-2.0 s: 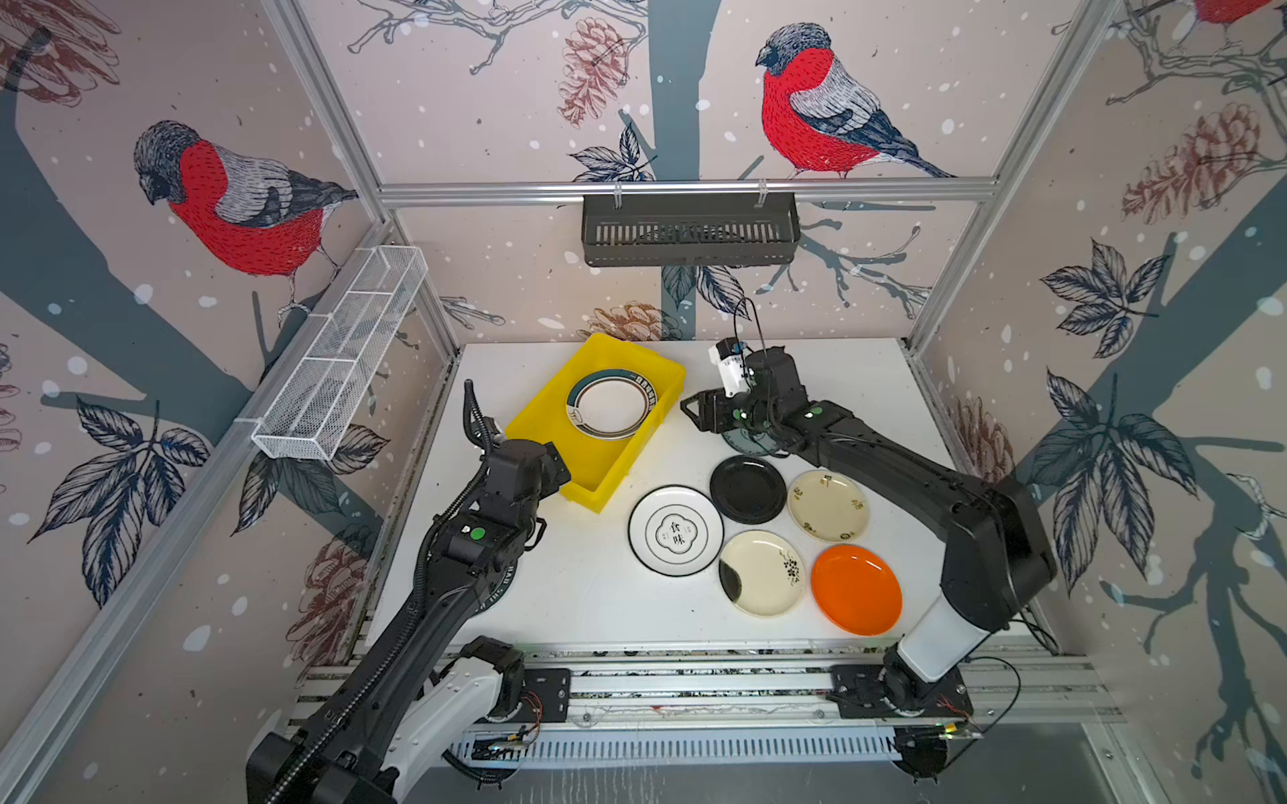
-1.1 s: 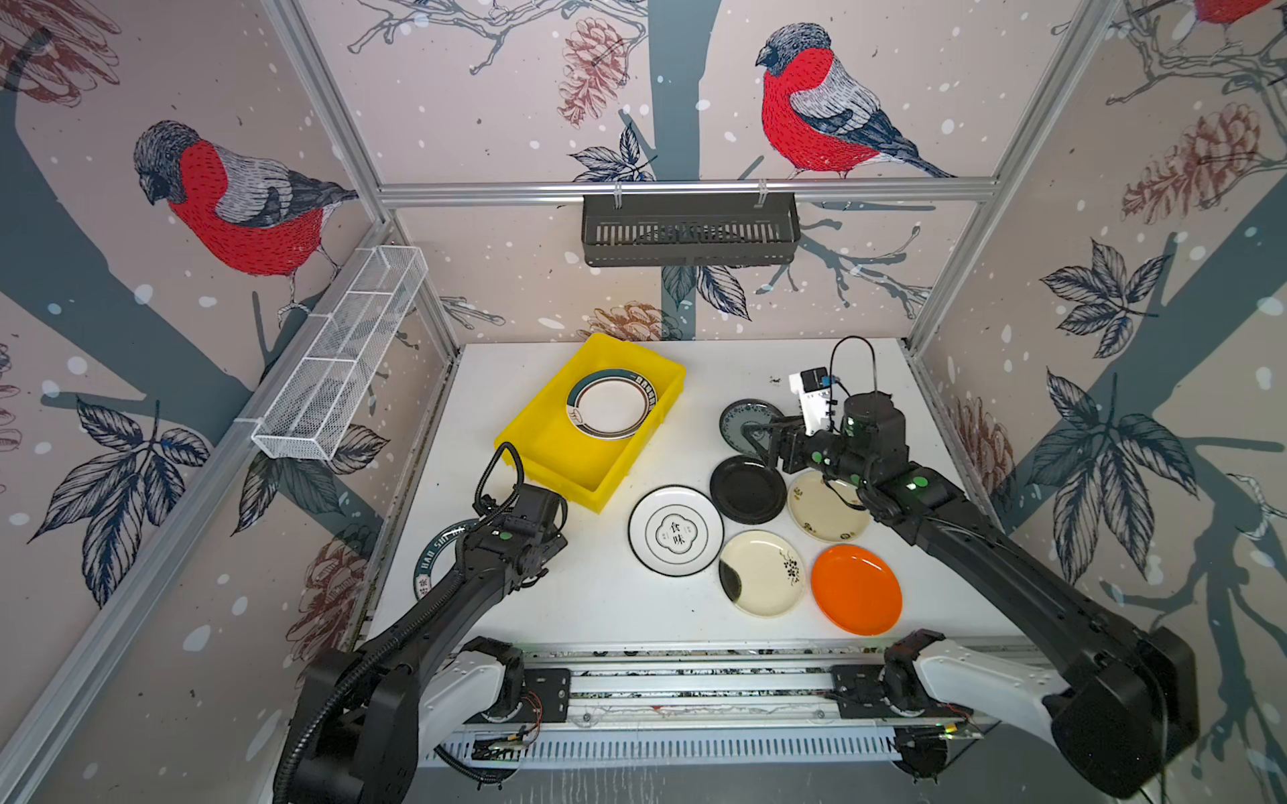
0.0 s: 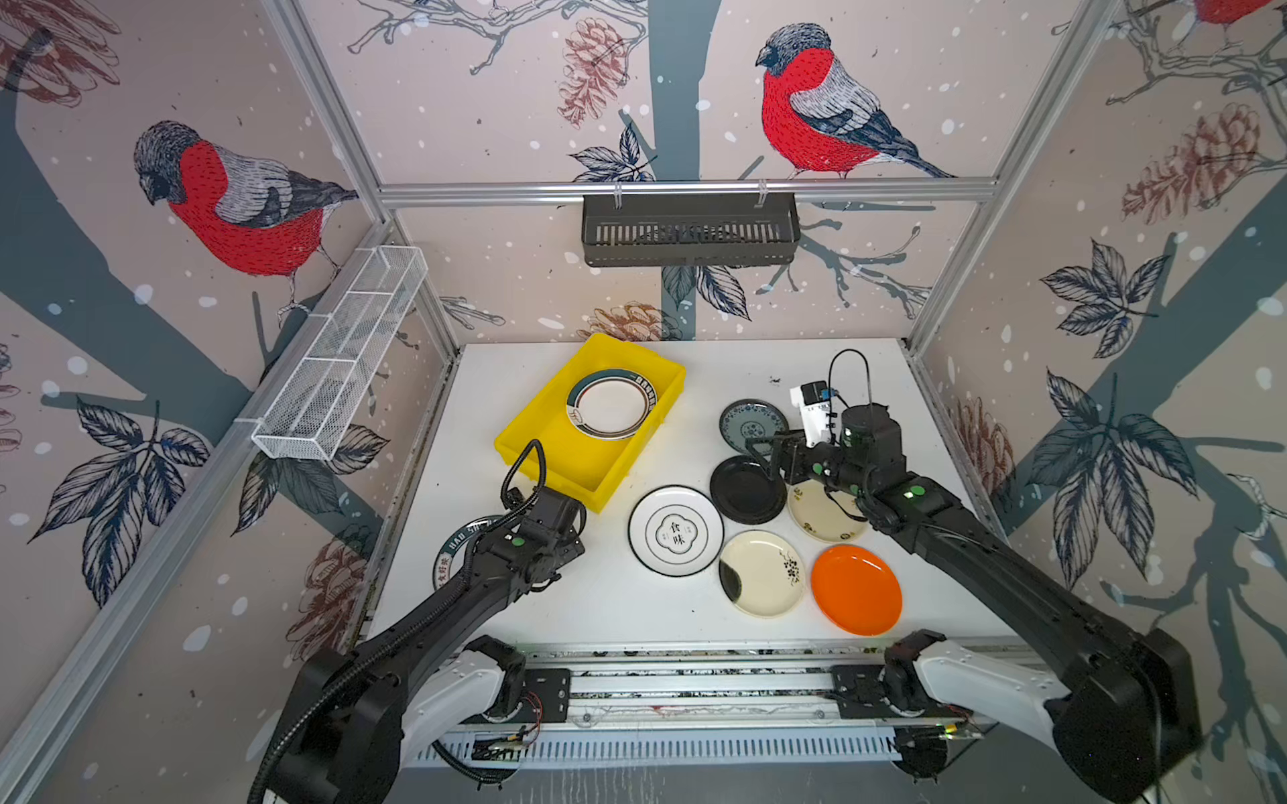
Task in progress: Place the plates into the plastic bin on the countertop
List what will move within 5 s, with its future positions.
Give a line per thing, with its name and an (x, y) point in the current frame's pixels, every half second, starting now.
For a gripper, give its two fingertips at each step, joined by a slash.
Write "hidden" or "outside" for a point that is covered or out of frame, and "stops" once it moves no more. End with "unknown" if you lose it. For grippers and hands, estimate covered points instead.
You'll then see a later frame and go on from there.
white plate with dark green lettered rim: (481, 563) (485, 565) (489, 565) (488, 569) (487, 574) (488, 579) (500, 580) (535, 575) (536, 575) (543, 564) (554, 542)
robot's left gripper: (526, 562)/(566, 539) (521, 571)/(553, 558) (521, 568)/(542, 562) (522, 573)/(533, 570) (524, 569)/(529, 567) (527, 566)/(528, 566) (534, 562)/(535, 562) (578, 553)/(579, 553) (585, 546)/(587, 546) (581, 537)/(582, 537) (596, 518)/(597, 518)

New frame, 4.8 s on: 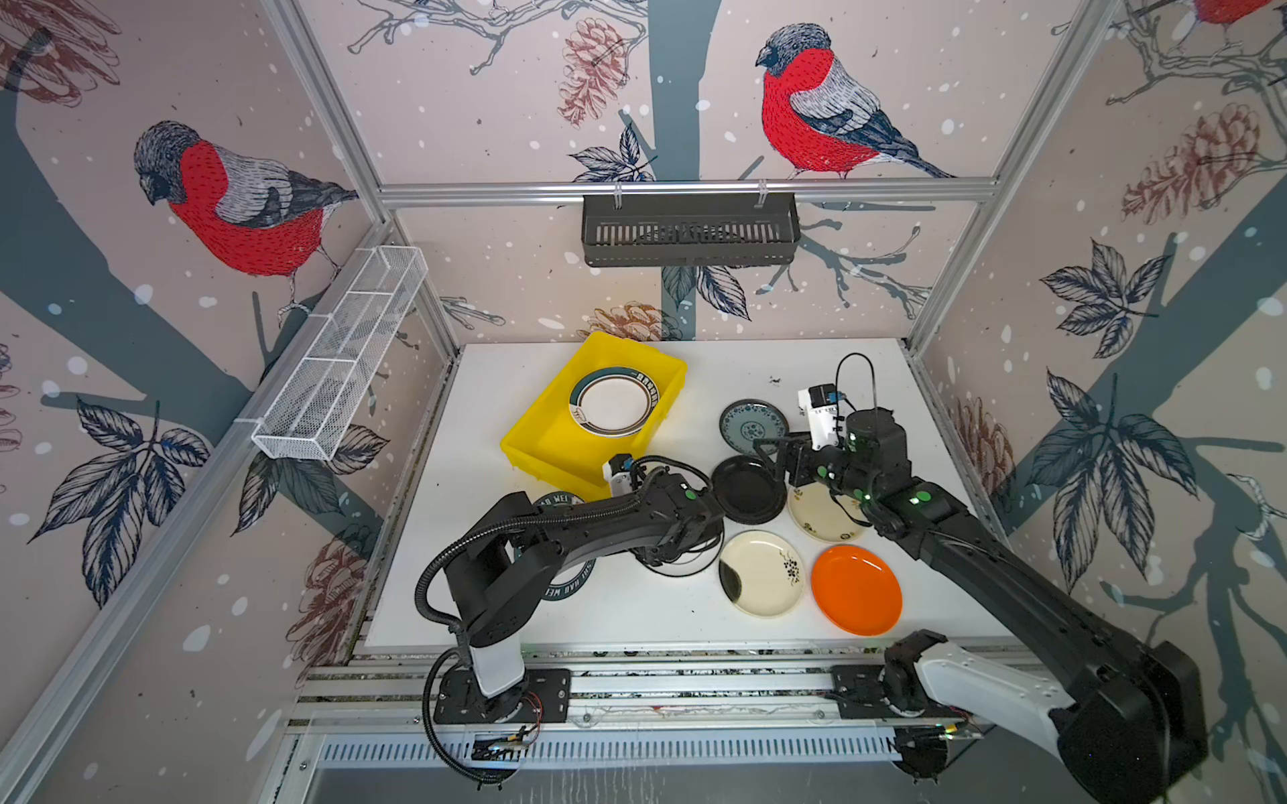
white plate with dark green lettered rim: (551, 547) (559, 535) (575, 474) (585, 422) (598, 394) (612, 390) (613, 394) stops
robot's left gripper: (594, 522)/(595, 522) (599, 510)/(600, 510) (612, 464)/(613, 464) (626, 411)/(627, 410) (633, 381)/(634, 381) (651, 373)/(652, 374) (645, 381)/(646, 381) (635, 374)/(657, 380) (645, 368)/(690, 379) (632, 403)/(686, 409) (609, 494)/(651, 493)
robot's right gripper: (754, 443)/(784, 437) (753, 445)/(783, 440) (754, 444)/(784, 439) (755, 442)/(786, 437) (759, 444)/(790, 440) (762, 443)/(793, 440) (762, 443)/(792, 441) (763, 441)/(795, 439) (759, 462)/(789, 461) (732, 494)/(758, 493) (715, 523)/(738, 521)

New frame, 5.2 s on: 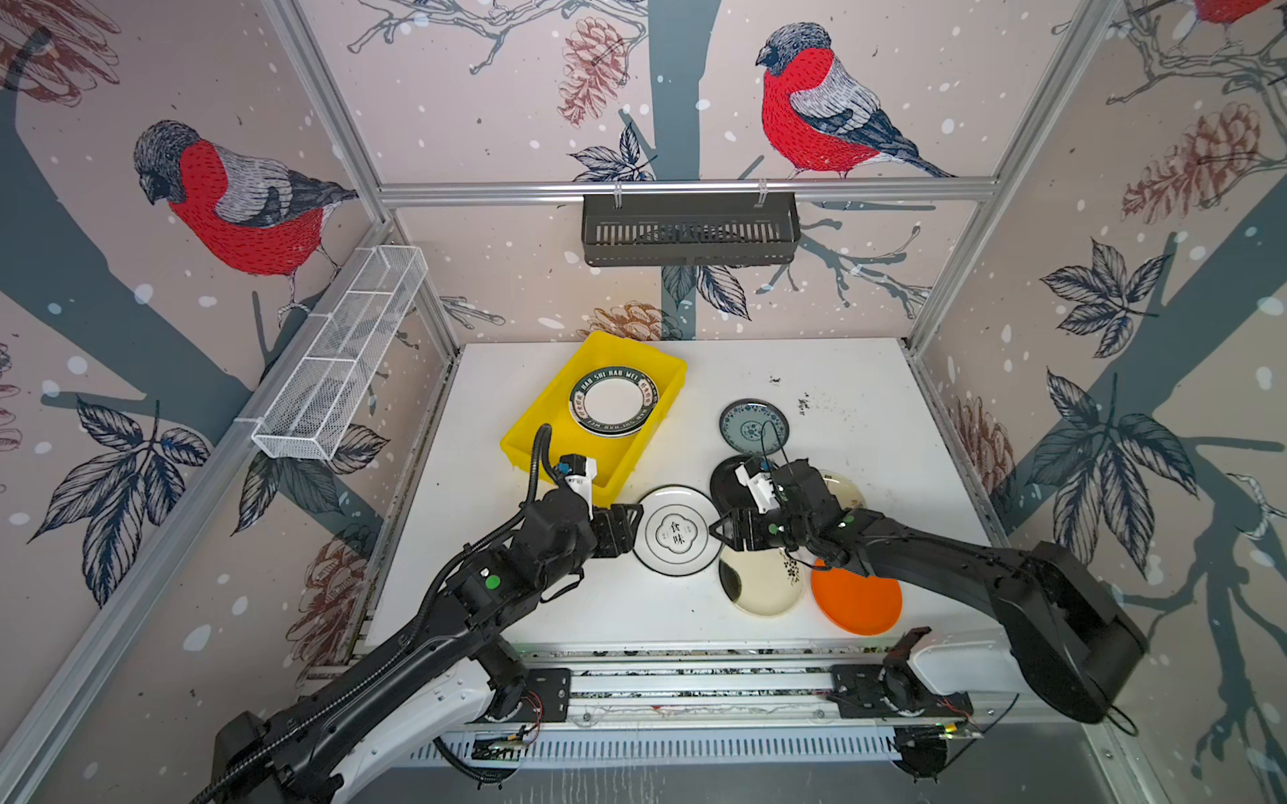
white plate with thin black rim: (676, 531) (676, 531) (676, 531) (676, 531) (676, 531) (676, 531) (676, 531) (682, 527) (684, 525) (682, 513) (668, 459)
robot's left gripper: (609, 511)/(641, 509) (612, 557)/(629, 550) (615, 566)/(629, 558) (618, 565)/(631, 558) (625, 561)/(635, 554) (629, 555)/(636, 550) (637, 548)/(642, 544) (648, 537)/(650, 536) (640, 532)/(642, 531) (644, 521)/(646, 520) (634, 475)/(636, 474)
robot's right gripper: (710, 531)/(733, 529) (705, 530)/(730, 528) (706, 529)/(731, 528) (706, 534)/(731, 532) (705, 532)/(731, 531) (705, 531)/(730, 530) (707, 528)/(732, 527) (713, 525)/(738, 525) (718, 520)/(743, 521) (723, 506)/(747, 507) (743, 482)/(766, 482)

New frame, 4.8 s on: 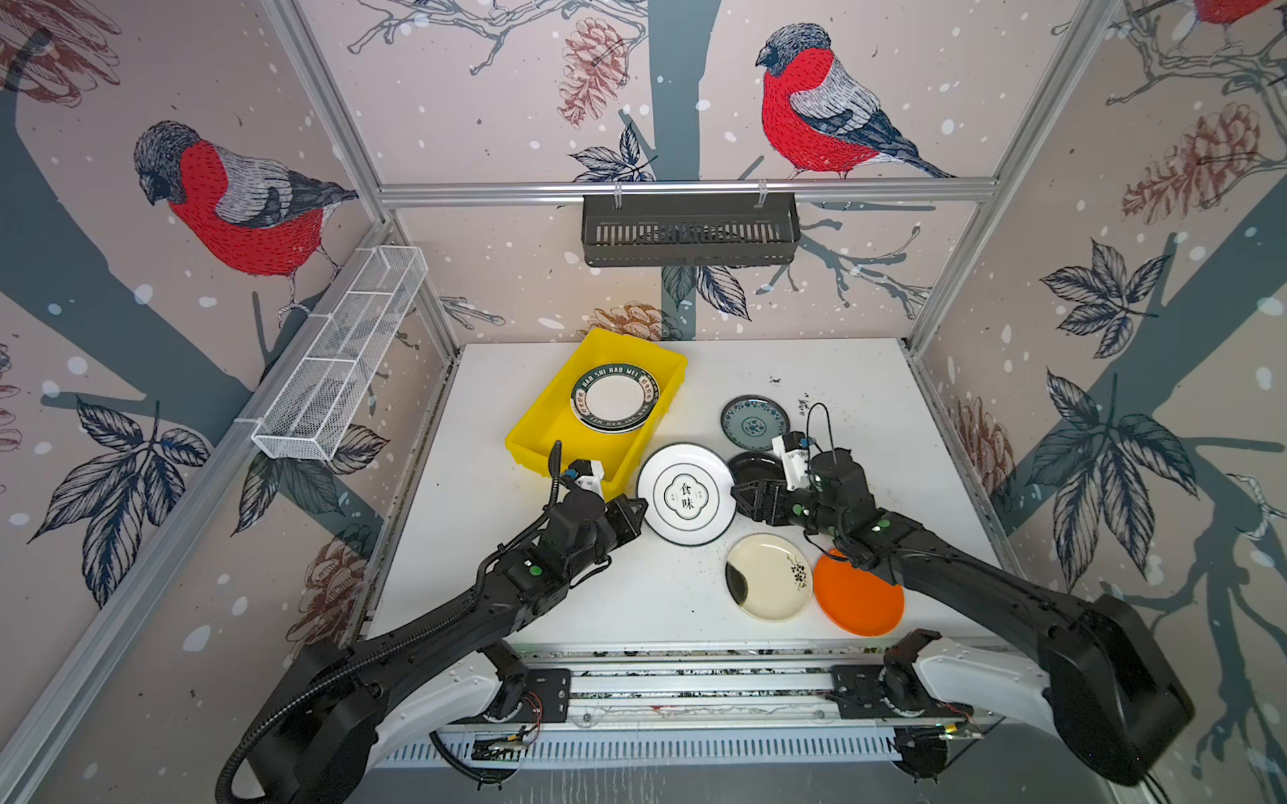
white plate with thin black rim: (686, 494) (641, 406) (611, 380) (609, 378) (611, 388) stops
robot's left gripper: (644, 502)/(645, 501) (604, 424)/(605, 423) (577, 396)/(578, 395) (582, 386)/(584, 385) (574, 388)/(591, 374) (567, 371)/(603, 353) (595, 424)/(637, 414) (632, 493)/(667, 486) (671, 535)/(698, 533) (688, 557)/(709, 557) (697, 561)/(715, 560)
robot's right gripper: (732, 491)/(755, 491) (757, 472)/(782, 472) (765, 470)/(793, 470) (767, 472)/(796, 472) (772, 470)/(805, 473) (780, 475)/(816, 482) stops

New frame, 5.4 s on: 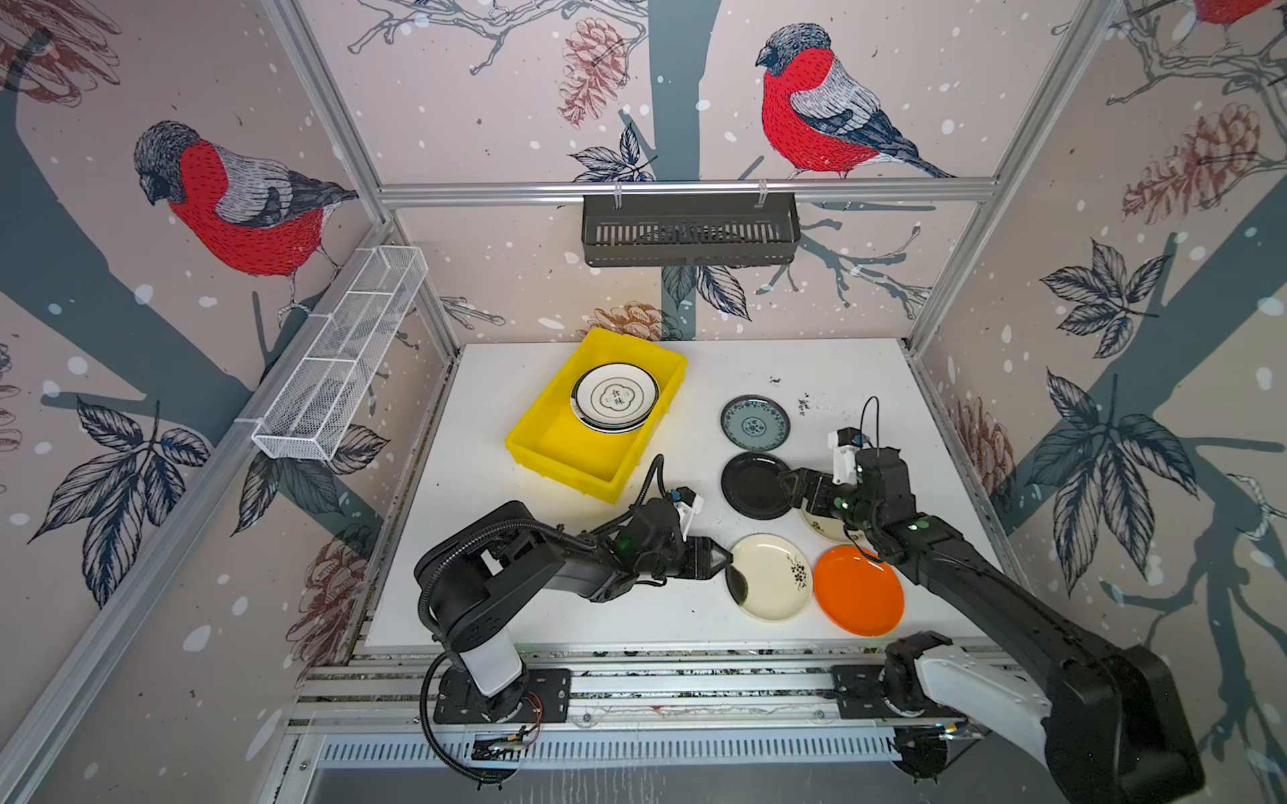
cream plate with dark patch: (768, 575) (768, 575) (768, 575) (770, 576) (770, 577) (769, 578) (760, 571) (754, 494) (675, 402) (621, 361) (610, 380)
robot's left gripper: (714, 559)/(732, 560) (727, 563)/(741, 564) (734, 564)/(746, 565) (736, 564)/(746, 564) (737, 564)/(743, 565) (737, 564)/(740, 564) (730, 556)/(731, 556) (717, 484)/(719, 484) (649, 397)/(651, 397) (586, 359)/(588, 358) (583, 379)/(584, 378)

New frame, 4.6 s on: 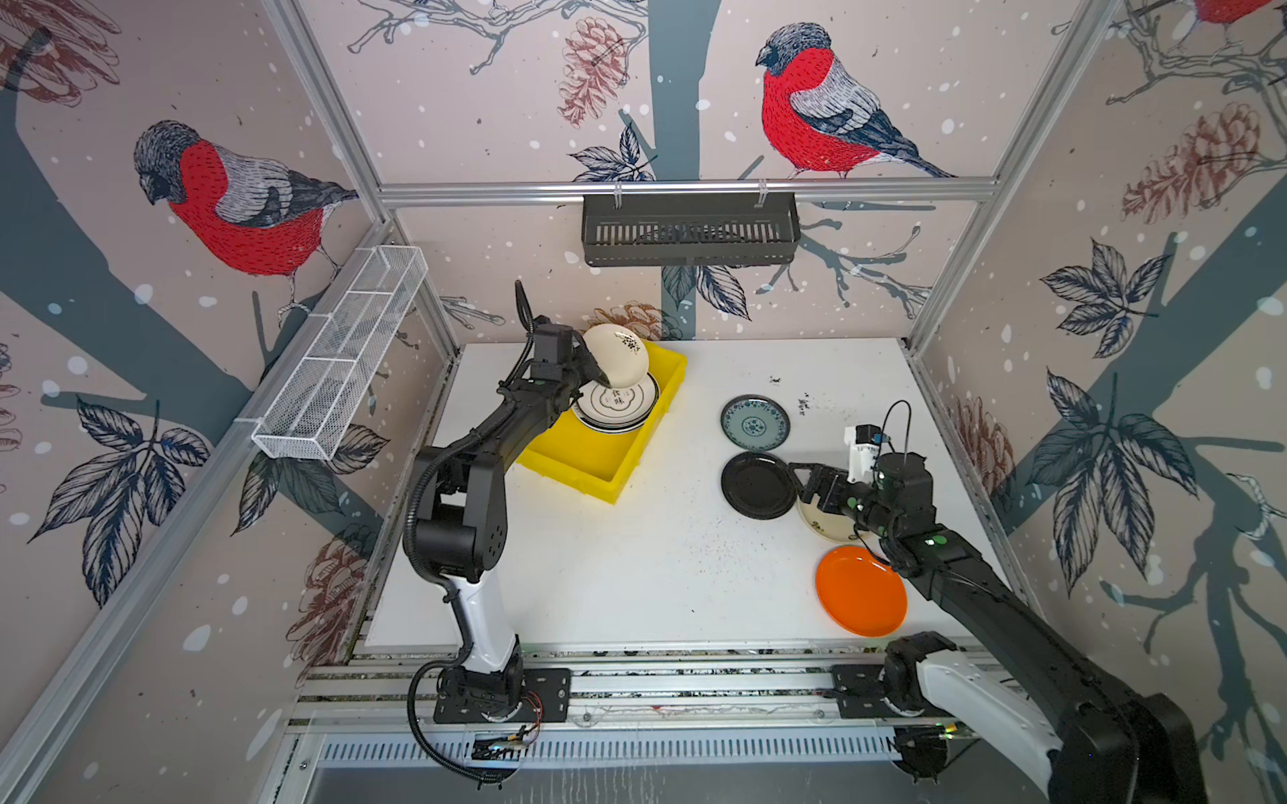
cream plate with dark patch: (611, 356) (609, 386) stops
black plate: (758, 484) (758, 484) (758, 484) (758, 484) (758, 484) (758, 484) (758, 484) (759, 485) (762, 488) (755, 476) (723, 429)
robot's left gripper: (584, 361)/(586, 360) (582, 381)/(585, 380) (571, 377)/(607, 360) (633, 414)/(674, 408) (690, 468)/(720, 466) (716, 482)/(730, 481) (720, 484)/(732, 482) (728, 478)/(732, 478) (730, 477)/(733, 477) (730, 467)/(732, 467) (691, 414)/(692, 413)

